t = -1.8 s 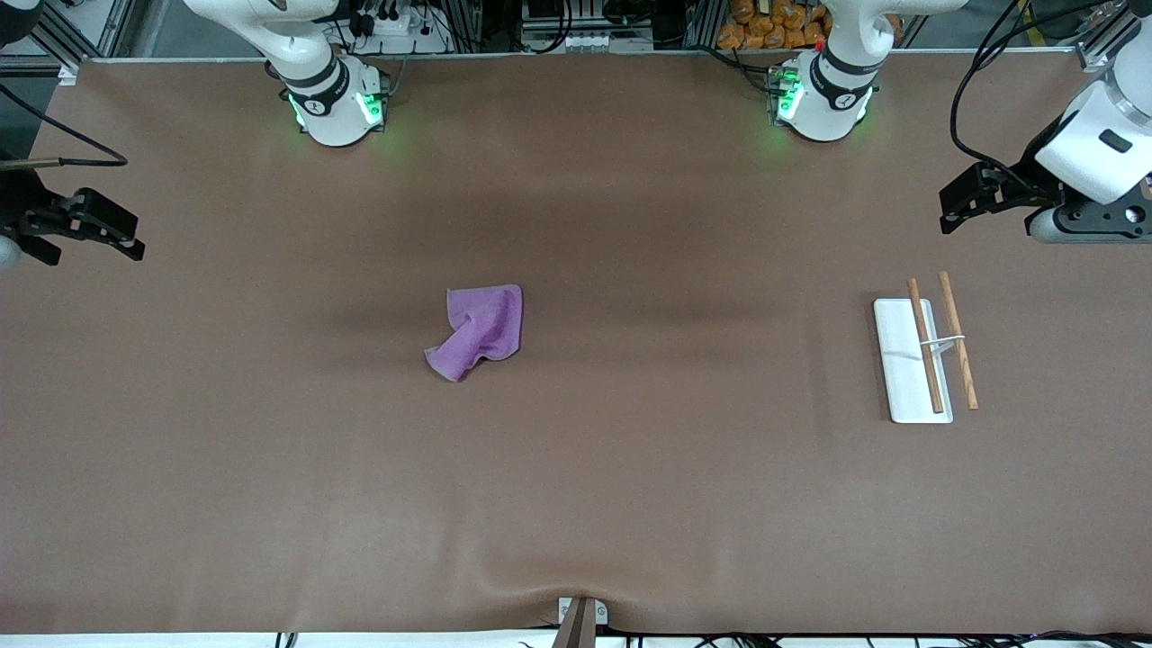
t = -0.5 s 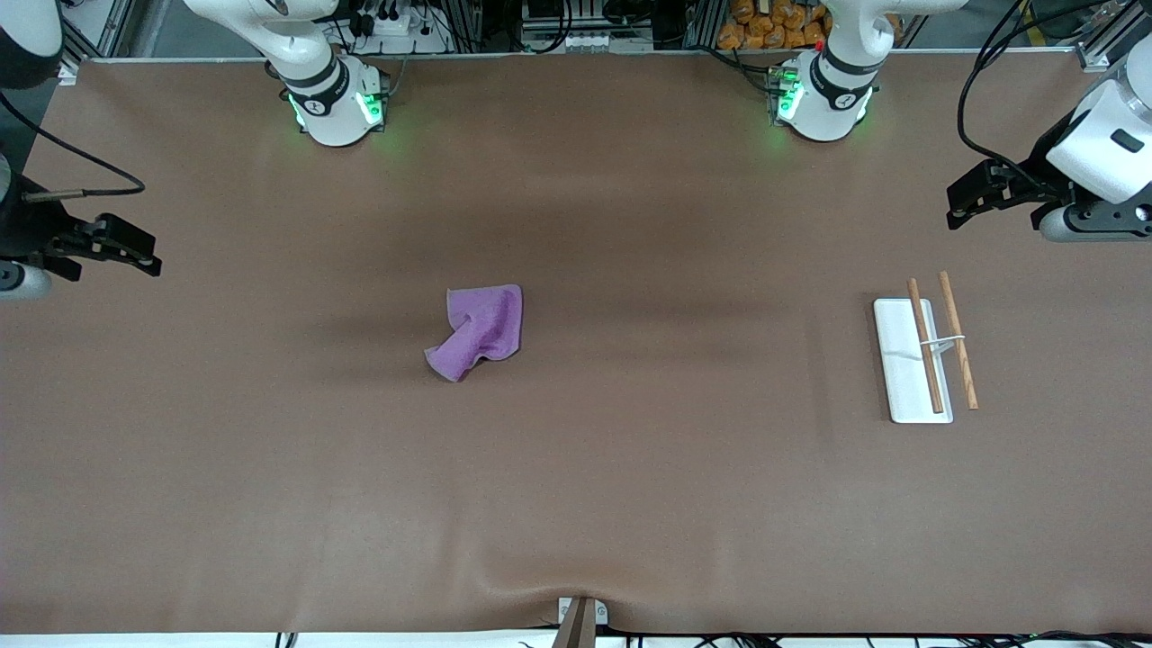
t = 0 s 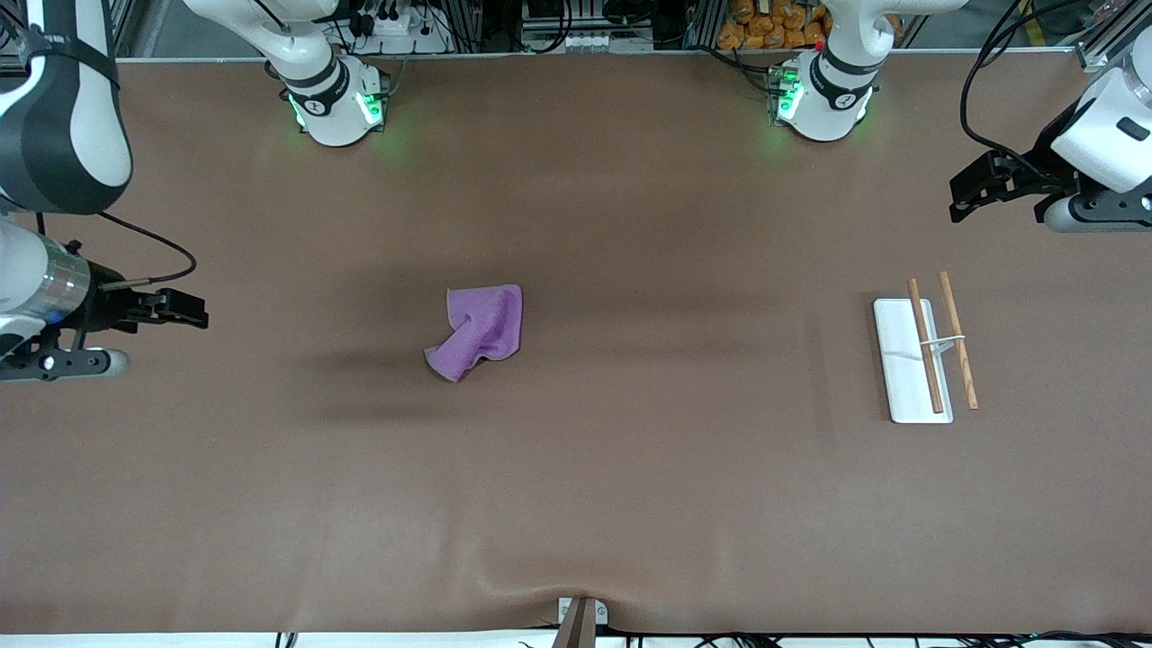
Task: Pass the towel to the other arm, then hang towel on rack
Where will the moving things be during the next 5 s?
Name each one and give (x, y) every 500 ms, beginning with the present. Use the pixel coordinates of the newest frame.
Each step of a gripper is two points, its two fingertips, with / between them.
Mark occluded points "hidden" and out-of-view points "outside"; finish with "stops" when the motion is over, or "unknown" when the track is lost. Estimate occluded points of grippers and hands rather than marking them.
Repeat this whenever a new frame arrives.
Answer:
purple towel: (479, 329) (479, 329) (479, 329) (479, 329) (479, 329) (479, 329) (479, 329) (480, 329) (480, 329) (485, 334) (499, 340)
robot's left gripper: (956, 216)/(1033, 216) (957, 215)/(1034, 214) (958, 217)/(1034, 215) (952, 221)/(1027, 220) (943, 231)/(1016, 230) (928, 241)/(999, 241) (923, 249)/(994, 249) (920, 255)/(989, 255) (918, 257)/(987, 257) (917, 258)/(986, 258) (895, 255)/(964, 256)
robot's right gripper: (137, 326)/(202, 321) (194, 322)/(252, 324) (289, 348)/(348, 347) (387, 342)/(444, 344) (409, 329)/(464, 330) (411, 332)/(460, 348) (425, 348)/(467, 367) (448, 349)/(474, 363) (456, 348)/(461, 351) (447, 348)/(447, 348) (478, 331)/(479, 332)

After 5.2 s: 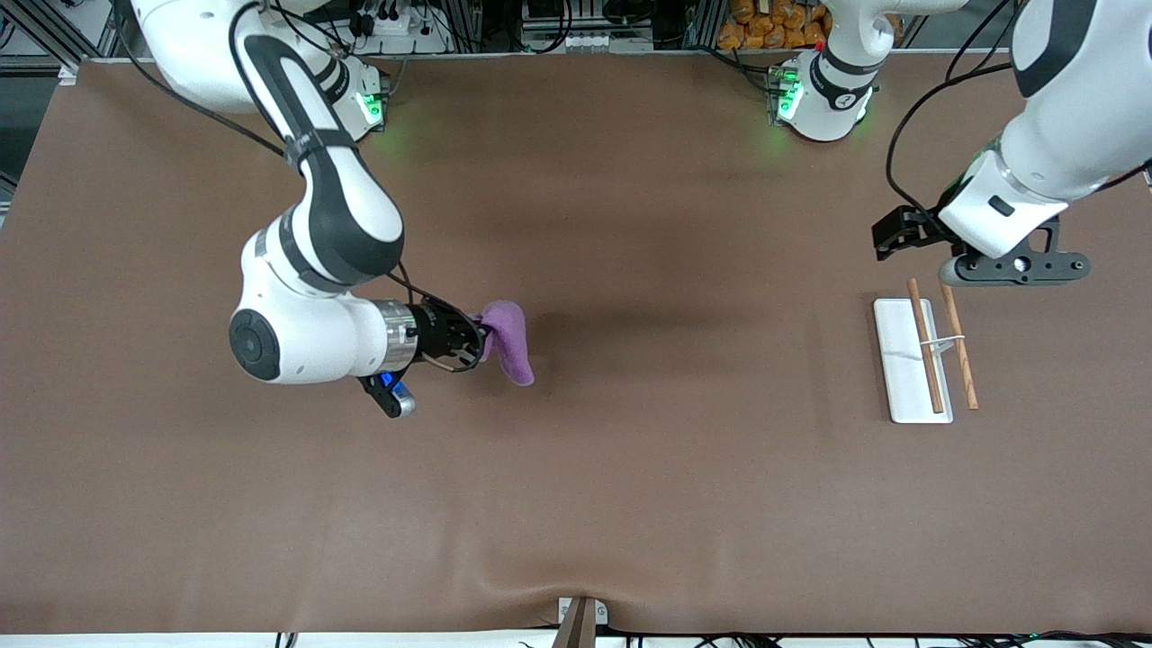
purple towel: (508, 340) (587, 320) (636, 337) (645, 349) (655, 360) (659, 366) stops
robot's left gripper: (883, 254)/(952, 254) (819, 260)/(884, 250) (770, 299)/(828, 283) (728, 329)/(778, 310) (709, 344)/(745, 306) (706, 356)/(725, 304) (691, 382)/(699, 325) (687, 388)/(695, 332) (683, 386)/(690, 341) (686, 376)/(690, 358) (694, 371)/(695, 369)
robot's right gripper: (487, 327)/(487, 327) (567, 308)/(567, 309) (624, 324)/(624, 325) (643, 343)/(643, 344) stops

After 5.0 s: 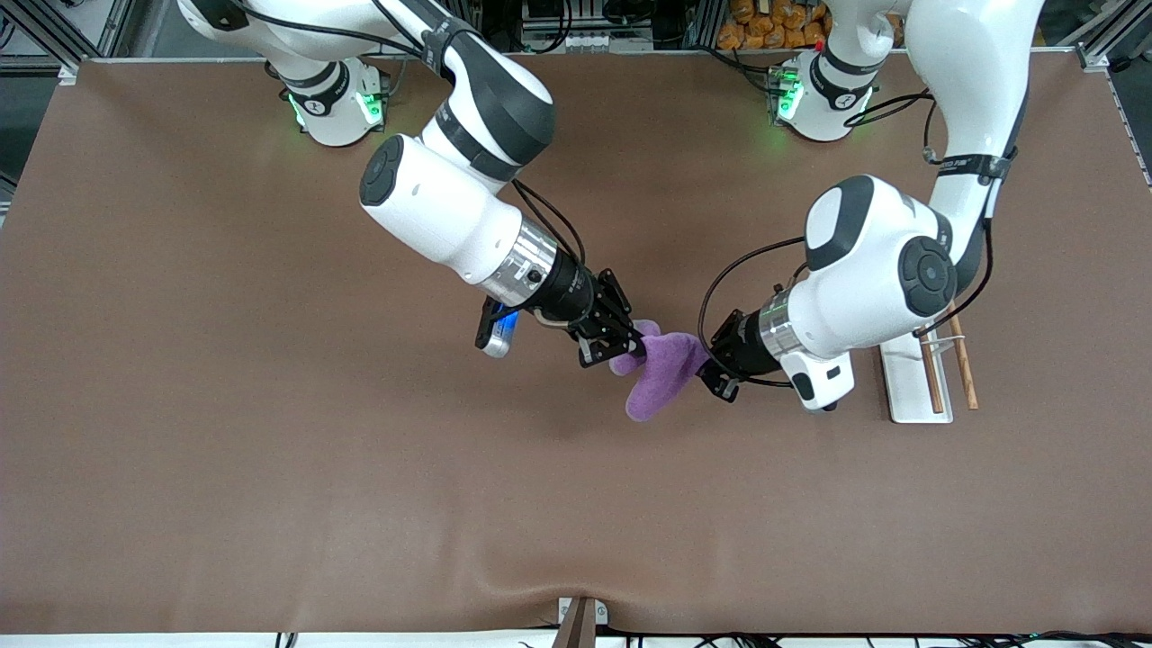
purple towel: (662, 367) (725, 345) (789, 323) (839, 307) (855, 310) (881, 321) (906, 339) (933, 337) (941, 338) stops
robot's left gripper: (695, 370)/(696, 368) (739, 342)/(740, 341) (816, 309)/(818, 308) (893, 295)/(895, 294) (914, 296)/(916, 296) (924, 316)/(926, 317) (935, 333)/(936, 334) (965, 333)/(967, 333) (987, 336)/(988, 337) (1002, 334)/(1004, 334) (1002, 332)/(1003, 333)
robot's right gripper: (647, 350)/(647, 351) (645, 328)/(642, 371) (639, 320)/(635, 380) (617, 317)/(621, 377) (547, 303)/(569, 357) (399, 305)/(442, 342) (226, 332)/(289, 341) (113, 334)/(184, 332) (116, 287)/(184, 283) (52, 274)/(131, 271) (30, 257)/(109, 254)

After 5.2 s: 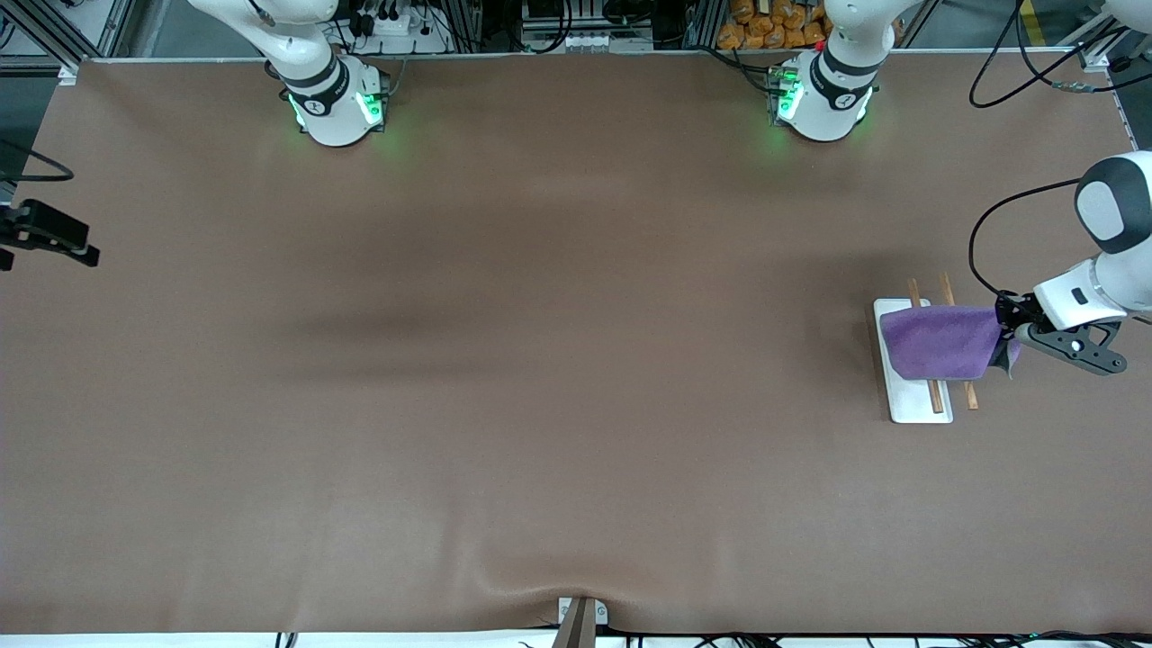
robot's left gripper: (1001, 332)/(1003, 332) (1004, 330)/(1006, 331) (988, 323)/(1022, 337) (1012, 327)/(1067, 350) (1039, 327)/(1098, 354) (1052, 323)/(1117, 347) (1045, 317)/(1115, 330) (1024, 313)/(1094, 312) (1011, 289)/(1088, 290) (979, 266)/(1059, 268) (964, 253)/(1043, 255)
robot's right gripper: (14, 263)/(94, 259) (54, 249)/(127, 250) (78, 243)/(152, 246) stops

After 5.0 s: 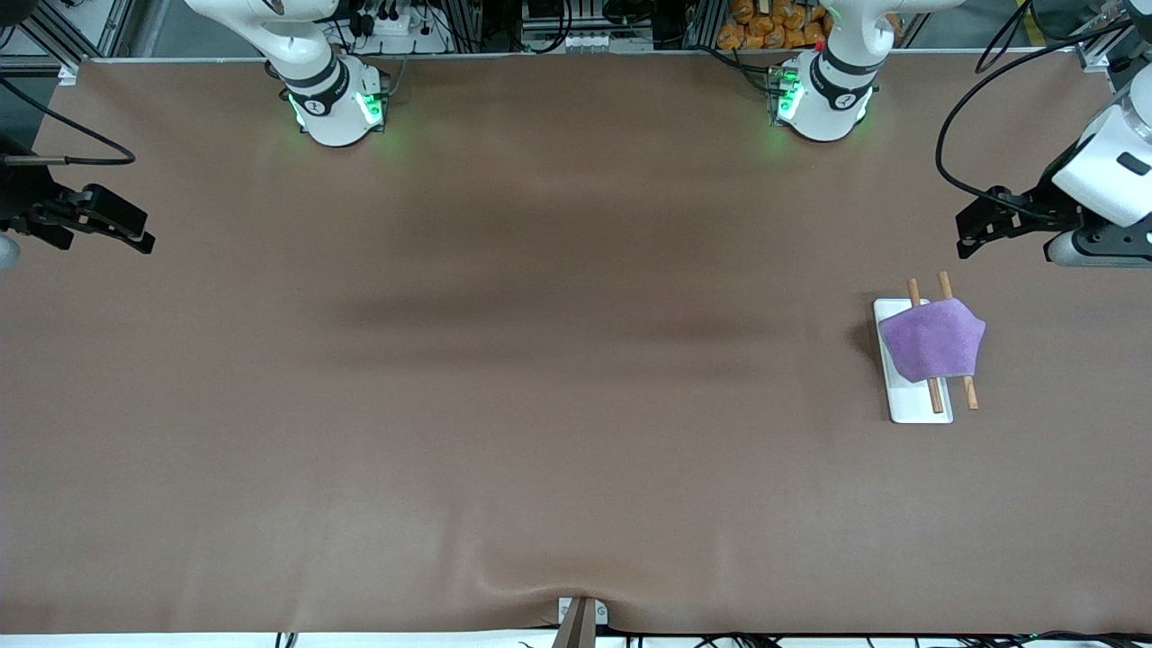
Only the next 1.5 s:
robot's left gripper: (963, 252)/(1042, 254) (964, 233)/(1043, 234) (969, 216)/(1049, 216) (973, 212)/(1054, 212)

